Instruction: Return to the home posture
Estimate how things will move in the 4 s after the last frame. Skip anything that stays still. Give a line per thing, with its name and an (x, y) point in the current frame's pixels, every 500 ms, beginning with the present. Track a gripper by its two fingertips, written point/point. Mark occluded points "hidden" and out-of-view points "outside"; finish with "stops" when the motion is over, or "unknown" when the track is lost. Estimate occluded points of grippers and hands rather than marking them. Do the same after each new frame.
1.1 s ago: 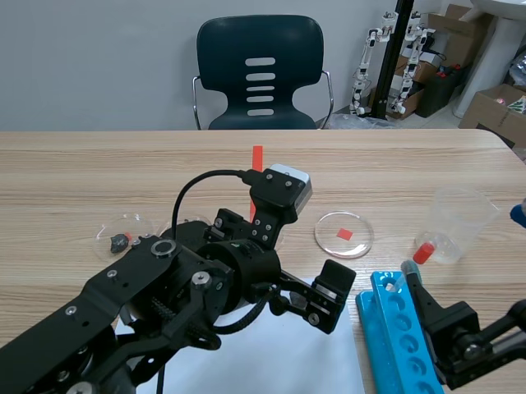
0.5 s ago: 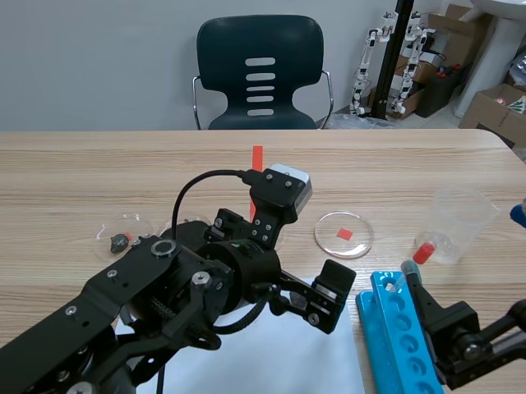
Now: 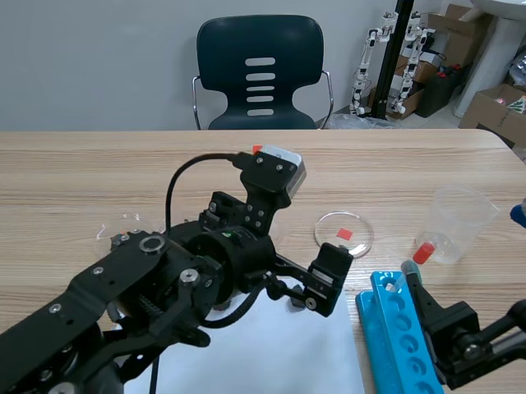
robot's left gripper: (276, 219)/(340, 251) (254, 204)/(317, 256) (147, 213)/(206, 282) (58, 240)/(115, 317) (47, 240)/(103, 322) stops

